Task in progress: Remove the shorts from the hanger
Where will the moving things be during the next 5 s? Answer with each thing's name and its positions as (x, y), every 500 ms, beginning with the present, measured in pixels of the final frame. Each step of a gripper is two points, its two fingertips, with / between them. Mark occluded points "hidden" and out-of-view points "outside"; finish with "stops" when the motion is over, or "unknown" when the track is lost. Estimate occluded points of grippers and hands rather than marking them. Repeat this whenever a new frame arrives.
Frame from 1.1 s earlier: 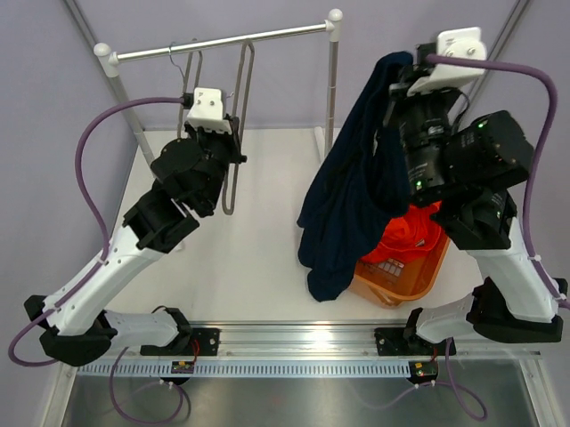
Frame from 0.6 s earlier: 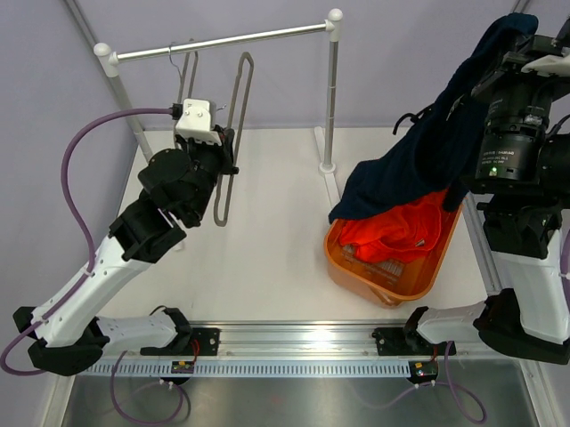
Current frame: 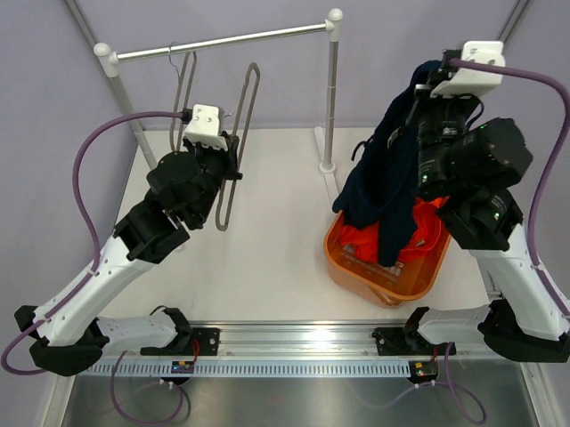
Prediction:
navy blue shorts: (396, 164) (444, 212) (448, 225) (381, 219) (377, 236) stops
grey hanger: (237, 145) (239, 147) (243, 149) (243, 153) (243, 152) (239, 122) (253, 88) (254, 71) (246, 66) (241, 65) (241, 66)
robot's left gripper: (237, 137)/(237, 137) (239, 139)/(239, 139) (244, 140)/(244, 141) (244, 143)/(244, 143) (247, 143)/(247, 143) (240, 107)/(240, 107) (254, 76)/(254, 76) (252, 62)/(252, 62) (242, 56)/(242, 56) stops
robot's right gripper: (433, 71)/(433, 71) (522, 127)/(522, 127) (529, 131)/(530, 131) (405, 151)/(405, 151) (391, 206)/(416, 212) (390, 191)/(420, 198) (389, 185)/(421, 190) (388, 184)/(421, 188) (383, 183)/(415, 186) (380, 184)/(412, 186) (376, 186)/(408, 187)

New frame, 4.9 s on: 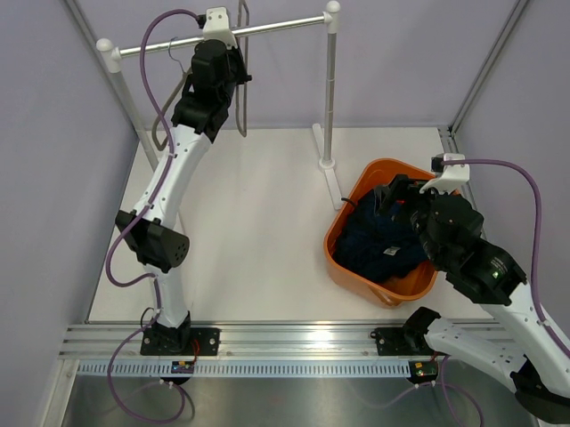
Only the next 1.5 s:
grey hanger: (241, 65) (240, 69) (235, 88) (234, 83)
robot's left gripper: (238, 57)/(238, 57) (235, 60)/(238, 59) (215, 57)/(232, 55) (221, 82)/(245, 83)

